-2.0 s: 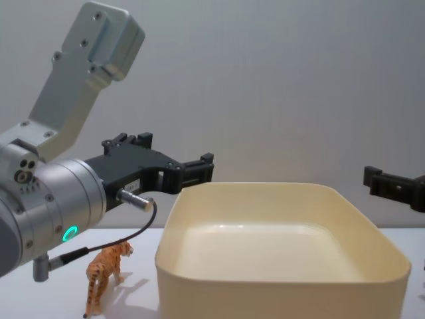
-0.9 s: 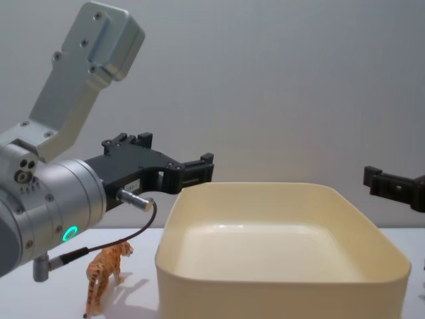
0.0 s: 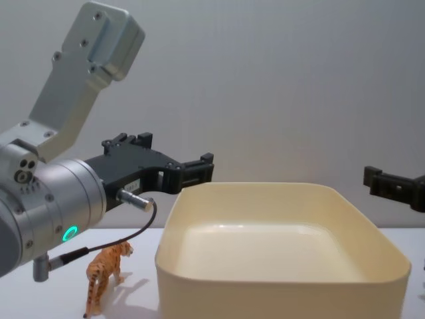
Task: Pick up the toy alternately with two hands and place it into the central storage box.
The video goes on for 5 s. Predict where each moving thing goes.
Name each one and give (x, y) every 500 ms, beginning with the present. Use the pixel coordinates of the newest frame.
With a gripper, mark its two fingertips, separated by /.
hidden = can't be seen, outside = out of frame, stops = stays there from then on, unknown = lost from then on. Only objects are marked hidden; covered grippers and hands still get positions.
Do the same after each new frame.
right gripper: (368, 175)/(424, 163) (368, 175)/(424, 163) (371, 177)/(424, 164) (381, 180)/(424, 167) (413, 196)/(424, 183) outside outside outside outside outside outside

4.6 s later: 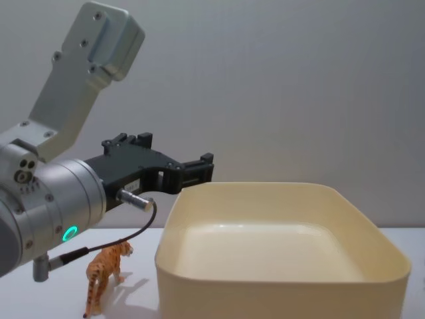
black toy panther: hidden hidden hidden (315, 255) (312, 269) stops
right gripper: outside outside outside (296, 178)/(326, 172) (295, 177)/(343, 167) (361, 167)/(405, 161) (418, 181)/(424, 173) outside outside outside outside

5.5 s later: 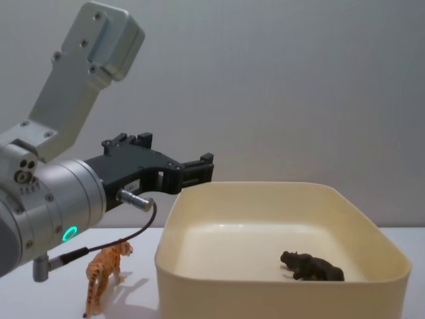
tan toy lioness: hidden (424, 194) (374, 164) (304, 197) (254, 273) stops
left gripper: (209, 163)/(146, 141) (209, 163)/(146, 141) (209, 163)/(146, 141) (209, 163)/(146, 141) (209, 163)/(146, 141) (209, 163)/(146, 141) (208, 164)/(145, 142) (180, 190)/(117, 169) (153, 220)/(87, 202) (142, 241)/(78, 225) (136, 256)/(75, 243)
right gripper: outside (422, 208)/(424, 204) (358, 171)/(373, 167) (294, 170)/(319, 167) (275, 170)/(313, 166) (323, 153)/(365, 150) (351, 143)/(397, 140) (360, 140)/(406, 138) (362, 139)/(410, 137) stops

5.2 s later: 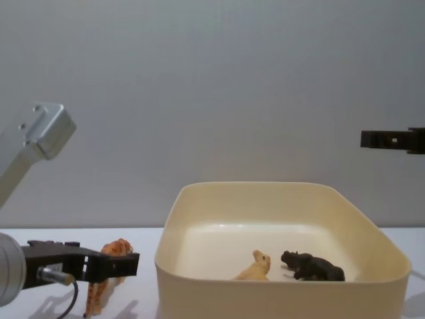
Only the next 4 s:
orange striped toy tiger: (106, 271) (106, 263) (106, 256) (110, 226) (137, 177) (181, 155) hidden hidden hidden
tan toy lioness: (254, 273) (254, 273) (254, 273) (254, 273) (254, 273) (254, 273) (248, 273) (242, 273) (235, 273)
left gripper: (134, 263)/(74, 250) (126, 258)/(84, 248) (118, 254)/(93, 247) (117, 226)/(102, 222) (144, 176)/(129, 172) (187, 155)/(172, 150) (227, 164)/(204, 156) (264, 178)/(233, 167) (302, 192)/(262, 178)

